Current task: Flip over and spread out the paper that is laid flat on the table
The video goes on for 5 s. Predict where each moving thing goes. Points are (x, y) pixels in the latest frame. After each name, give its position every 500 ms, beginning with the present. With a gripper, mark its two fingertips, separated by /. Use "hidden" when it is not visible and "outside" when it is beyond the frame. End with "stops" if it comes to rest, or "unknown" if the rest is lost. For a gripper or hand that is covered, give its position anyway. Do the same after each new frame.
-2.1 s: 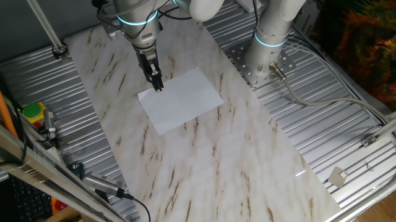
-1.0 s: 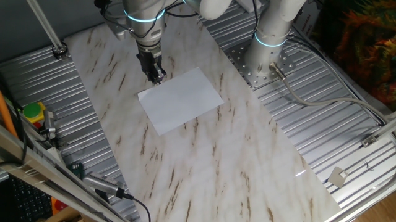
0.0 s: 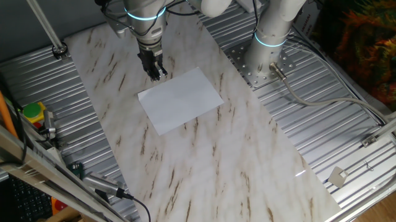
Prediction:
gripper: (154, 81)/(154, 81) (154, 81)/(154, 81) (150, 82)/(150, 82) (145, 88)/(145, 88) (142, 92)/(142, 92) (140, 94)/(140, 94) (136, 95)/(136, 95) (137, 94)/(134, 93) (139, 96)/(134, 94) (139, 96)/(135, 95) (138, 95)/(137, 95)

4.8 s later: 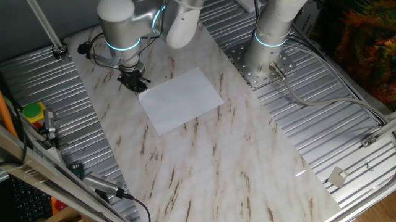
white paper sheet: (180, 101) (180, 101) (180, 101) (180, 101) (180, 101) (176, 97) (169, 87) (161, 73) (151, 57) (145, 44) (138, 40)
gripper: (138, 95)/(137, 95) (140, 96)/(136, 95) (140, 97)/(136, 95) (141, 97)/(137, 95) (139, 96)/(139, 96) (138, 90)/(138, 90) (135, 71)/(135, 71) (128, 59)/(128, 59) (122, 42)/(122, 42) (120, 28)/(120, 28) (113, 30)/(113, 30)

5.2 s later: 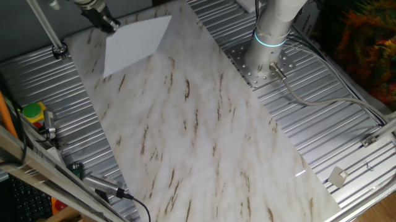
white paper sheet: (134, 43) (133, 54) (137, 61) (141, 67) (143, 73) (145, 76) (149, 77) (153, 78) (156, 78) (158, 78) (159, 80)
gripper: (111, 36)/(111, 36) (109, 49)/(109, 49) (116, 58)/(116, 58) (120, 60)/(120, 60) (124, 64)/(124, 64) (128, 70)/(128, 70) (133, 76)/(133, 76) (139, 77)/(139, 77) (145, 81)/(145, 81) (149, 82)/(149, 82) (148, 83)/(148, 83)

